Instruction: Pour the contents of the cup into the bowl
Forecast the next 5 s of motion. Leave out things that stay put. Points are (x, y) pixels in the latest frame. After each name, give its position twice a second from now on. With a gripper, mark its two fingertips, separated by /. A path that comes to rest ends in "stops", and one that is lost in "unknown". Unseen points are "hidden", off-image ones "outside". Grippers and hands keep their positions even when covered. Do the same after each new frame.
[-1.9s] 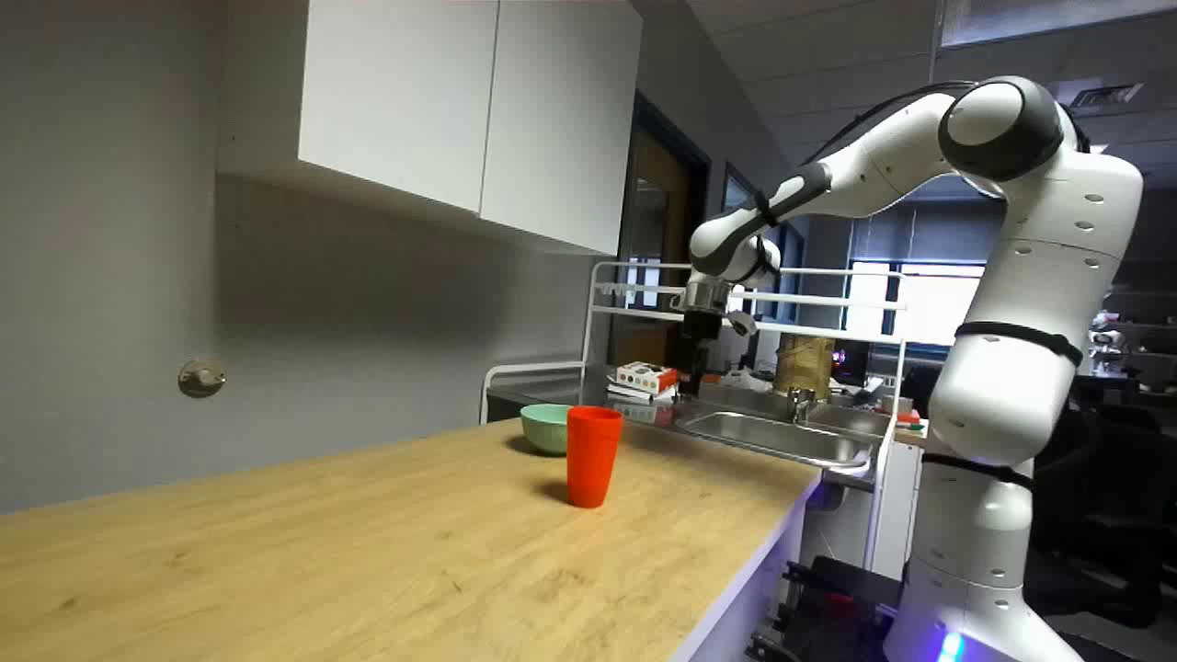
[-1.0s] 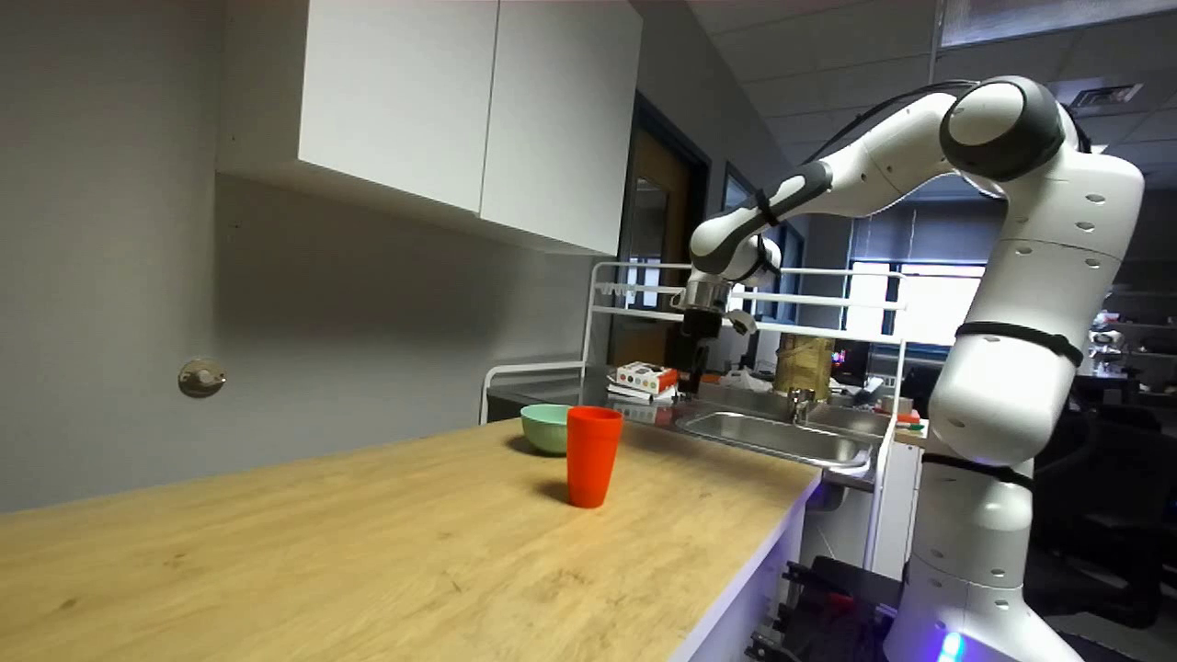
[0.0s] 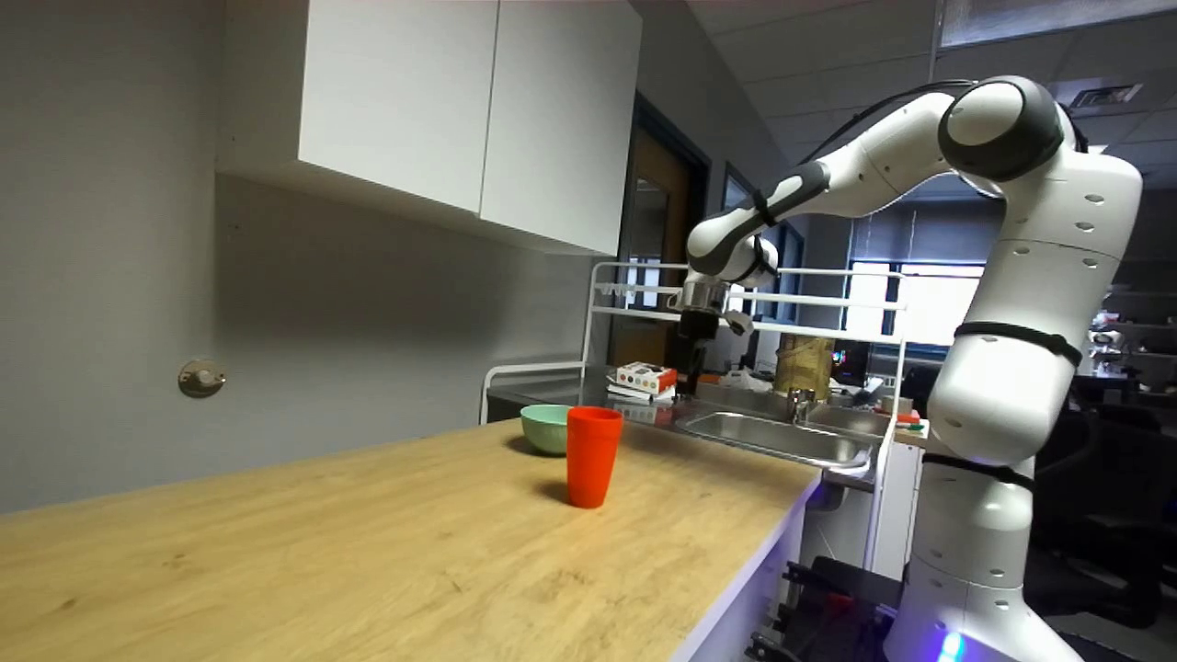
orange plastic cup: (592, 454) (592, 454) (592, 454) (592, 454) (592, 454) (592, 454) (592, 454) (592, 454) (592, 455) (587, 453) (578, 435)
gripper: (690, 393)/(682, 393) (665, 391)/(659, 393) (636, 391)/(633, 398) (614, 387)/(614, 401) (603, 376)/(606, 396) (590, 375)/(598, 399) (588, 388)/(599, 414) (591, 412)/(600, 435) (590, 438)/(595, 455) (586, 450)/(587, 454) (586, 439)/(586, 440)

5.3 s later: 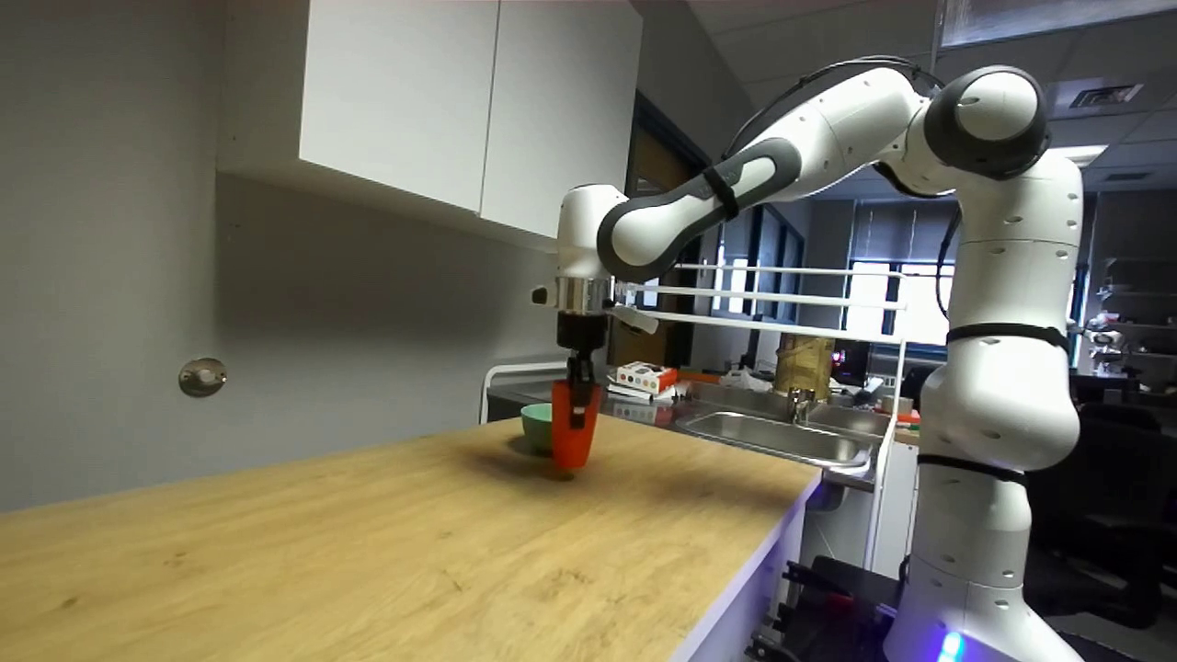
orange plastic cup: (574, 423) (526, 388) (517, 373) (511, 360) (506, 348) (514, 358) (521, 365) stops
gripper: (577, 422)/(578, 423) (531, 389)/(532, 389) (517, 345)/(518, 345) (518, 337)/(518, 336) (513, 345)/(513, 344) (521, 352)/(522, 351) (528, 357)/(528, 356) (534, 351)/(535, 350) (538, 356)/(539, 354) (536, 351)/(536, 349) (535, 346)/(536, 344)

